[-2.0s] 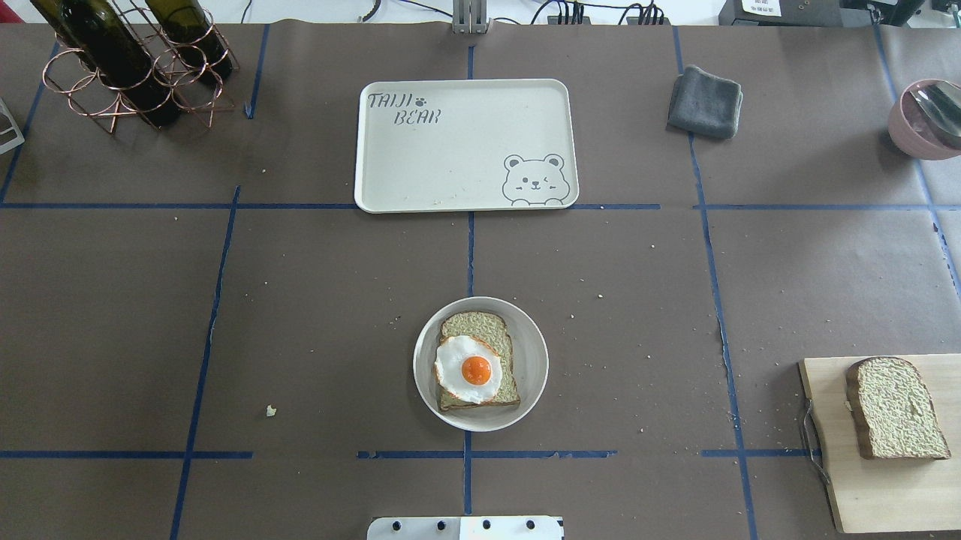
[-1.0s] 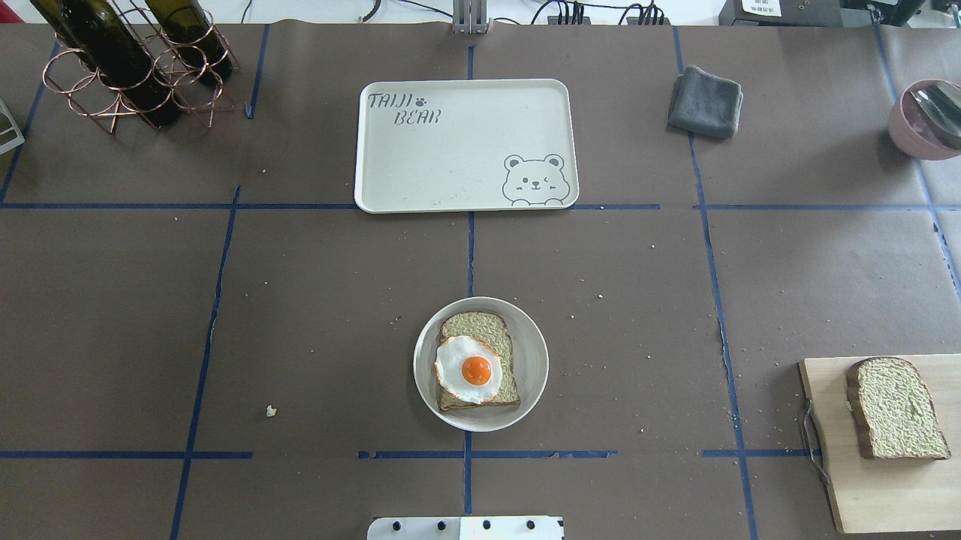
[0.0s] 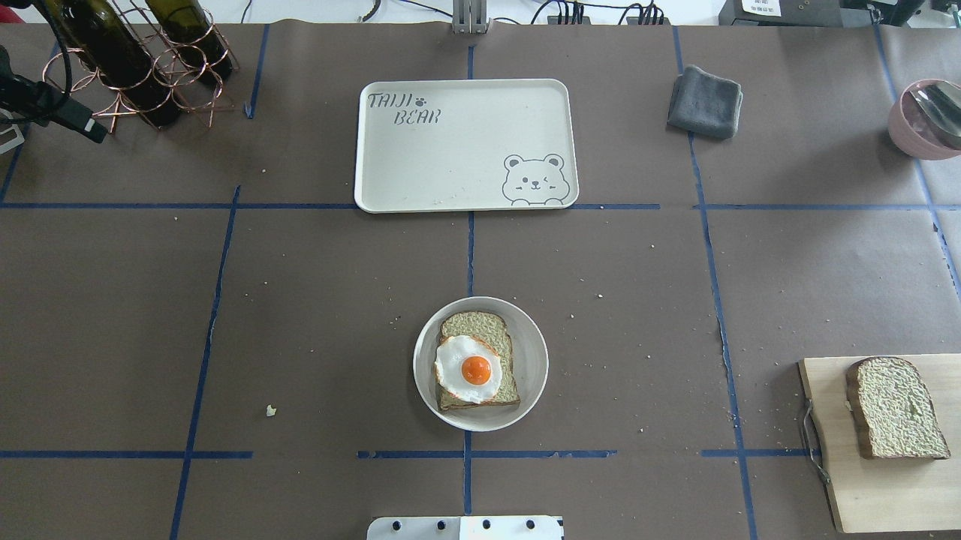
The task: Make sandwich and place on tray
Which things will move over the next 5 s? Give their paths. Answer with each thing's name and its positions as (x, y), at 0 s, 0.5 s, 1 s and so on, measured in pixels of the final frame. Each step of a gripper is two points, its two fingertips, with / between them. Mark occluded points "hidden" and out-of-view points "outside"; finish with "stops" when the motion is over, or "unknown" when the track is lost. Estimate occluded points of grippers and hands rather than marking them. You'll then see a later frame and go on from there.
bread slice: (896, 408) (896, 408) (896, 408) (896, 408) (896, 408) (896, 408) (894, 408) (890, 407) (860, 380) (784, 328) (632, 308)
robot's left gripper: (47, 122)/(96, 138) (119, 141)/(171, 147) (168, 165)/(220, 167) (191, 176)/(244, 175) (192, 173)/(245, 173) (191, 173)/(244, 173) (191, 174)/(243, 174) (189, 173)/(242, 173) (188, 174)/(241, 174) (189, 176)/(242, 175) (197, 181)/(250, 176)
robot's right gripper: outside (952, 251)/outside (934, 325)/outside (903, 372)/(959, 379) (904, 399)/(956, 403) (910, 410)/(941, 412) (913, 412)/(931, 413) (908, 407)/(916, 407) (884, 375)/(891, 375) (781, 319)/(784, 319) (592, 316)/(597, 317)

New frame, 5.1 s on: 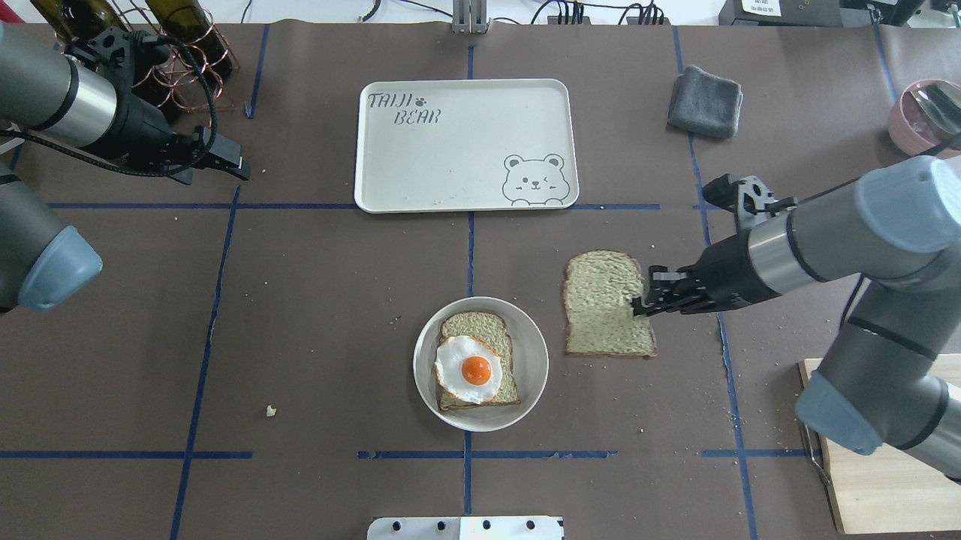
bread slice: (608, 306) (491, 342) (476, 351) (476, 353) (476, 353) (476, 353) (476, 353) (477, 352) (481, 351) (491, 352) (473, 248)
round white plate: (480, 363) (480, 363) (480, 363) (480, 363) (480, 363) (480, 363) (480, 363) (480, 363) (483, 363) (490, 364) (472, 266)
bread slice: (478, 361) (478, 361) (478, 361) (478, 361) (478, 361) (478, 361) (478, 361) (478, 361) (480, 361) (486, 361) (469, 264)
fried egg: (468, 369) (468, 369) (468, 369) (468, 369) (468, 369) (468, 369) (468, 369) (469, 369) (473, 369) (480, 369) (463, 269)
robot's left gripper: (198, 182)/(251, 178) (203, 186)/(256, 182) (205, 188)/(259, 184) (266, 219)/(320, 213) (333, 292)/(384, 284) (385, 355)/(423, 349) (404, 366)/(427, 363) (413, 379)/(427, 378) (423, 383)/(427, 382) (430, 362)/(433, 361) (407, 285)/(410, 284)
robot's right gripper: (575, 322)/(579, 322) (505, 348)/(509, 348) (501, 354)/(507, 354) (499, 317)/(550, 325) (564, 267)/(625, 272) (626, 226)/(688, 225) (640, 215)/(702, 216) (640, 214)/(703, 215) (643, 214)/(706, 215) (674, 205)/(736, 205) (765, 186)/(827, 175)

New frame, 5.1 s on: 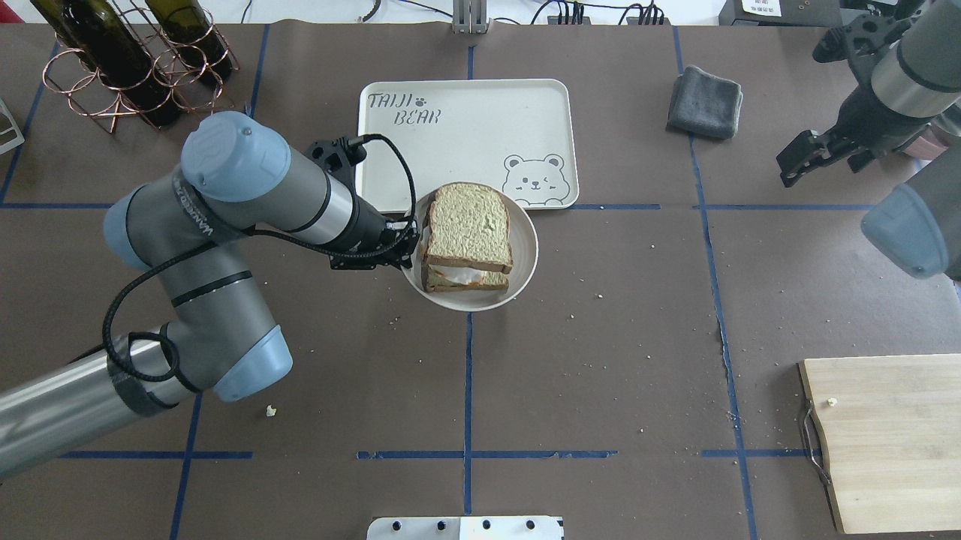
bread slice: (468, 228) (467, 145) (460, 101) (463, 104) (470, 120) stops
round white plate: (468, 247) (467, 166) (462, 120) (466, 120) (471, 133) stops
bread slice: (466, 246) (466, 166) (461, 123) (465, 125) (471, 138) stops
fried egg: (459, 251) (461, 167) (457, 120) (462, 121) (468, 135) stops
robot's left gripper: (406, 270)/(409, 269) (412, 178)/(415, 176) (424, 152)/(425, 150) (435, 165)/(437, 163) (399, 187)/(425, 162) (294, 164)/(347, 148) (157, 100)/(220, 112) outside/(48, 100) outside outside outside
robot's right gripper: (780, 183)/(842, 169) (898, 168)/(957, 150) (956, 163)/outside outside outside outside outside outside outside outside outside

